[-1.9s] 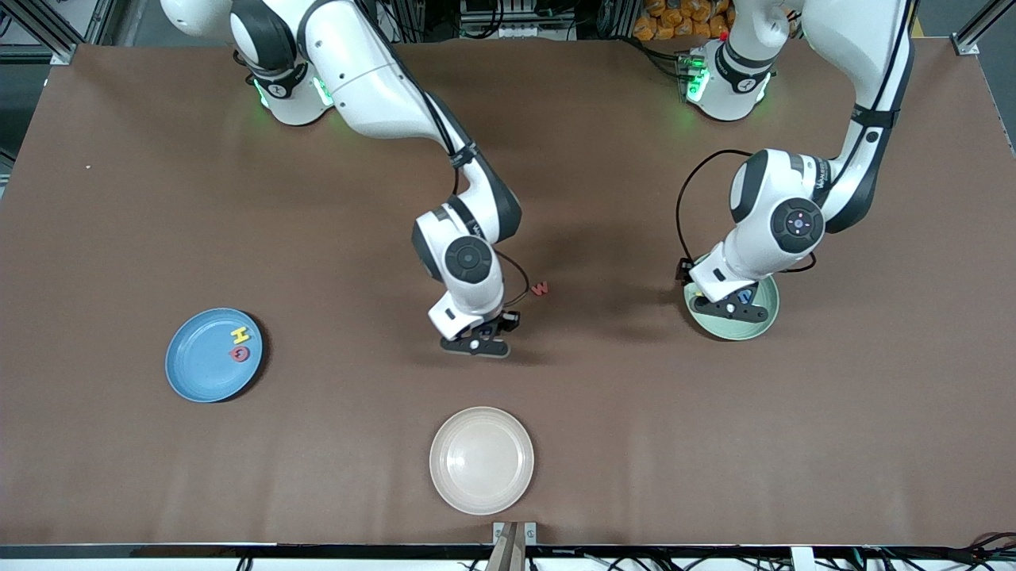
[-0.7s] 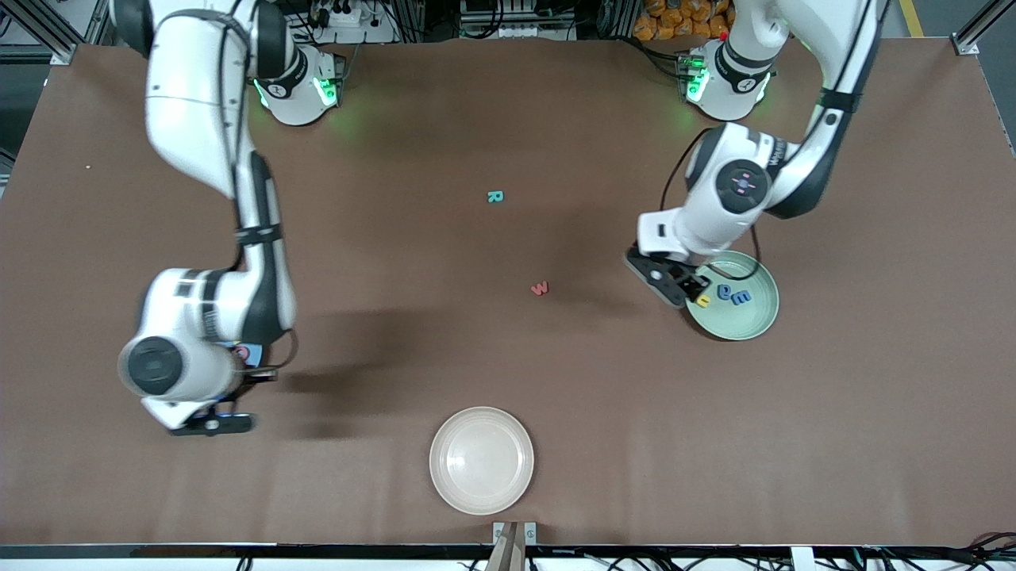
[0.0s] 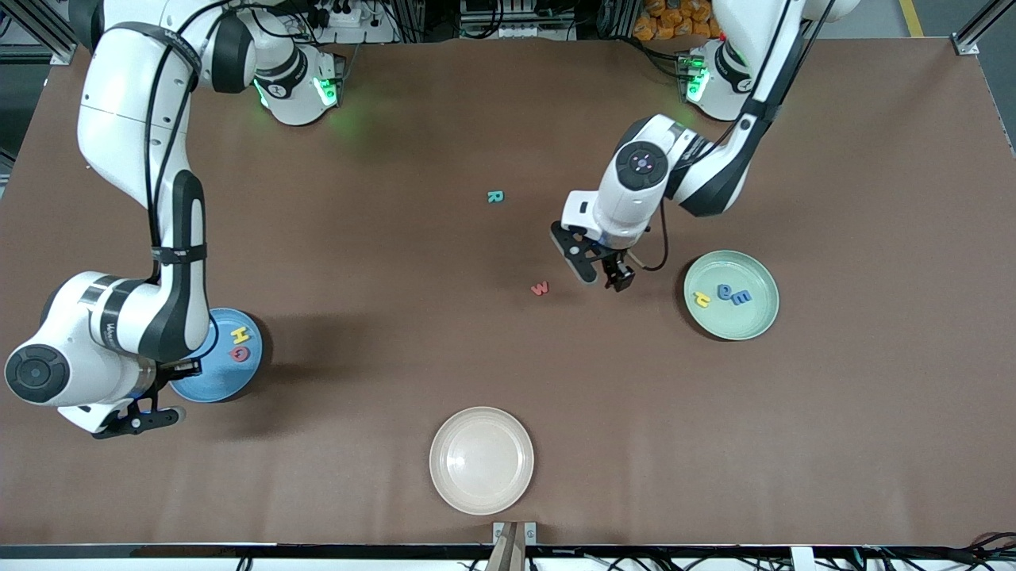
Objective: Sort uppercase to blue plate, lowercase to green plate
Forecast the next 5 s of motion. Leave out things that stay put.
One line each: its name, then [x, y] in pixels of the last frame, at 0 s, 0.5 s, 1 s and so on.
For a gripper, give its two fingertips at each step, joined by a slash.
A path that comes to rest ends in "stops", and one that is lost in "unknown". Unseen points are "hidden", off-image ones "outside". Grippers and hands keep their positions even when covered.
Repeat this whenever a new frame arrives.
robot's left gripper: [586, 252]/[608, 284] [551, 255]/[572, 285] [540, 270]/[561, 299] [532, 273]/[552, 301] [531, 277]/[551, 305] [532, 282]/[548, 304] [533, 286]/[544, 301] [535, 290]/[542, 300] [554, 298]/[561, 307] [647, 309]/[657, 318] [731, 287]/[743, 293]
robot's right gripper: [173, 375]/[195, 371] [159, 368]/[197, 360] [159, 369]/[205, 359] [168, 365]/[213, 356] [170, 365]/[215, 356] [171, 365]/[215, 356] [171, 365]/[215, 356] [177, 365]/[221, 356] [192, 359]/[235, 349] [192, 344]/[235, 334] [201, 343]/[244, 333]

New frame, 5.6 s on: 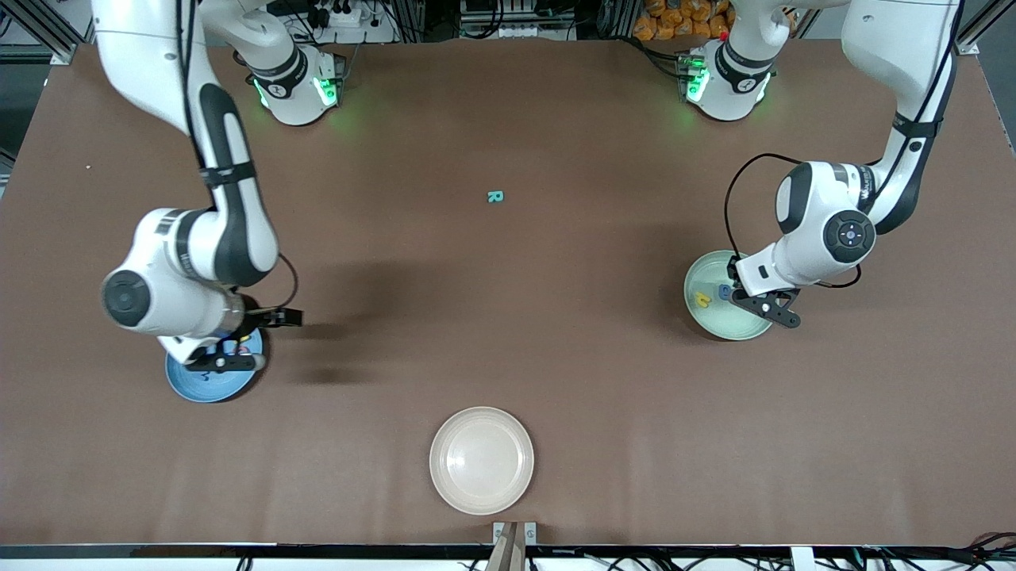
robot's left gripper: [736, 285]/[750, 291] [738, 287]/[759, 295] [763, 288]/[808, 298] [778, 282]/[827, 290] [800, 286]/[854, 295] [817, 267]/[872, 264] [833, 235]/[891, 231] [848, 193]/[909, 188] [852, 172]/[914, 165] stops
robot's right gripper: [259, 322]/[301, 321] [347, 299]/[389, 304] [417, 258]/[455, 274] [447, 229]/[477, 255] [461, 201]/[480, 234] [481, 180]/[491, 214] [483, 184]/[488, 217] [490, 189]/[495, 221] stops

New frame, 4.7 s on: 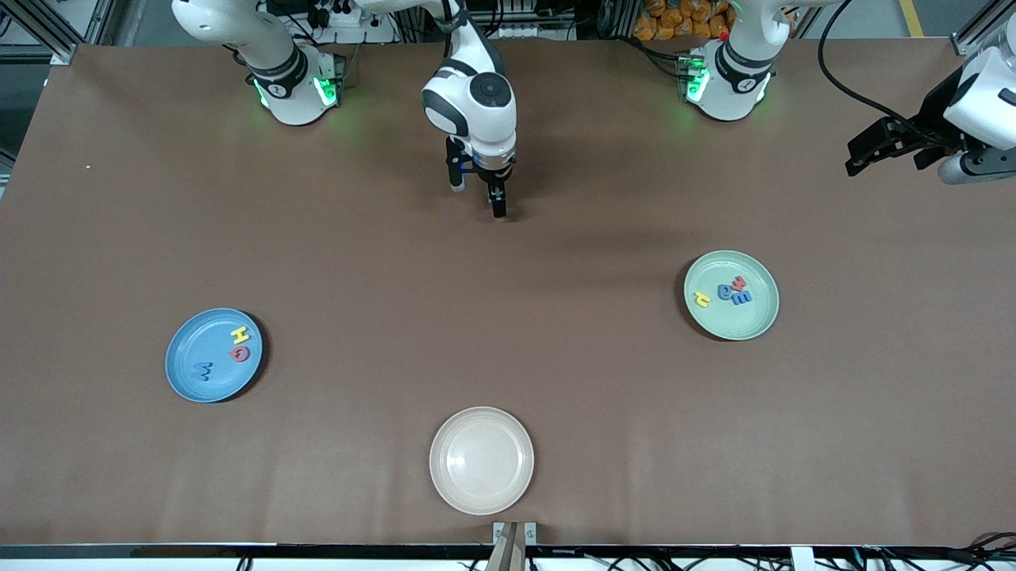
teal letter R: [495, 197] [495, 197] [490, 206] [476, 230] hidden hidden [191, 324] [204, 332] [218, 341] [225, 346] [225, 346]
robot's right gripper: [493, 182]/[498, 214] [495, 187]/[498, 210] [497, 193]/[500, 203] [472, 231]/[476, 241] [374, 272]/[382, 282] [265, 301]/[276, 307] [185, 317]/[199, 321] [173, 321]/[205, 329] [168, 306]/[216, 315] [156, 258]/[210, 261] [112, 237]/[170, 236]

